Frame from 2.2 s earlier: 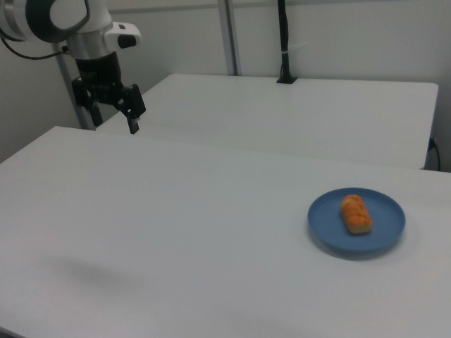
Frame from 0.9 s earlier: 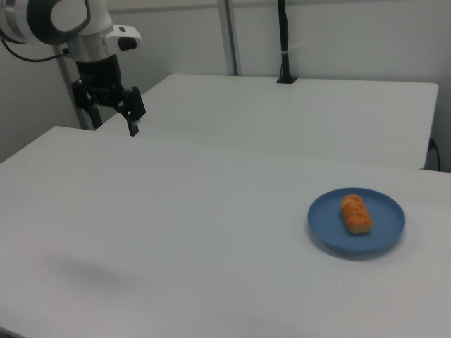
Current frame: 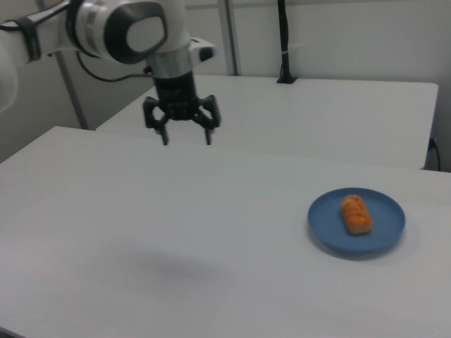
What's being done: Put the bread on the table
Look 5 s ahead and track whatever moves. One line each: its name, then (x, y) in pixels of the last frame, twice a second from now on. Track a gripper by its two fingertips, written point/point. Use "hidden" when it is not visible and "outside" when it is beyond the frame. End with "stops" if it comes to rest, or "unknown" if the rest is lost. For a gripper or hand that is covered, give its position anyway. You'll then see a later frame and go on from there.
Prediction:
small orange bread loaf: (357, 214) (357, 214) (357, 214) (357, 214) (357, 214) (357, 214) (357, 214) (354, 208) (351, 200) (339, 191) (309, 181)
gripper: (206, 142)/(167, 143) (274, 142)/(235, 146) (327, 157)/(288, 163) (355, 178)/(318, 183) (366, 194)/(330, 198) (376, 212)/(340, 215) (373, 216)/(340, 219) (364, 218)/(347, 220) (360, 213)/(350, 214) (349, 185)/(338, 187) (324, 169)/(313, 169)

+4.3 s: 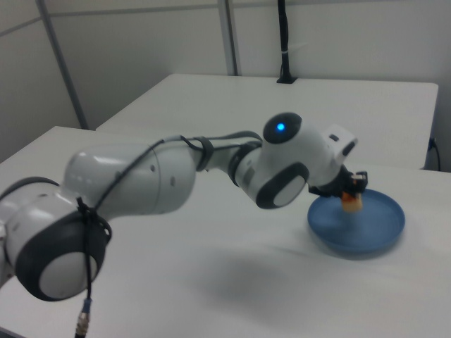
small orange bread loaf: (350, 194) (320, 184) (290, 174) (268, 193) (258, 236) (280, 267) (302, 299) (314, 315) stops
gripper: (355, 197)/(345, 199) (336, 172)/(325, 173) (293, 168)/(282, 167) (269, 192)/(258, 191) (259, 242)/(248, 240) (286, 305)/(273, 301) (317, 317)/(305, 315) (324, 327)/(296, 322) (326, 327)/(285, 318) (303, 276)/(265, 266) (245, 185)/(213, 174)

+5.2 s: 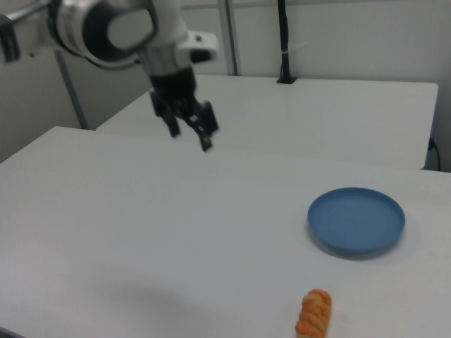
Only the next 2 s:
gripper: (205, 148)/(176, 135) (118, 114)/(91, 101) (101, 127)/(72, 116) (123, 125)/(90, 115) (143, 121)/(110, 116)

